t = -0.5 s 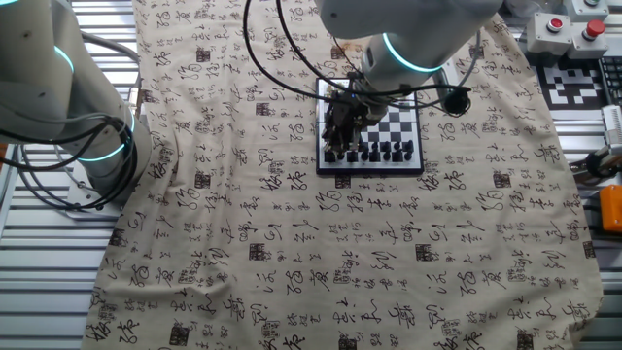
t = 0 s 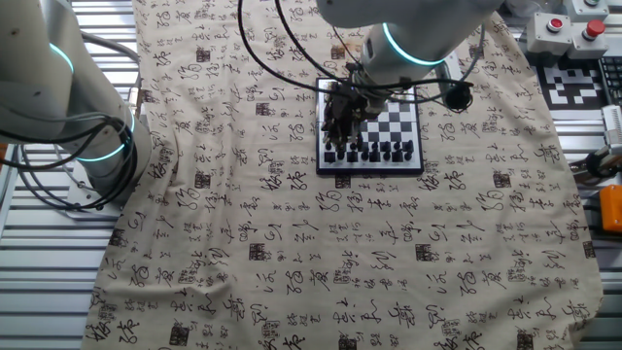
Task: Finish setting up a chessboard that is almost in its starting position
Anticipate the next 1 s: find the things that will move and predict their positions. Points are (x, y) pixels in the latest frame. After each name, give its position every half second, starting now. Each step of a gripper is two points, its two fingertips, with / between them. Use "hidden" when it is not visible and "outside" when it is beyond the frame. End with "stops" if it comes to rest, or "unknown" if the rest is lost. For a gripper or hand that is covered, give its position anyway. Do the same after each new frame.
black robot gripper: (334, 149)/(343, 150) (362, 114)/(372, 116) (373, 100)/(383, 102)

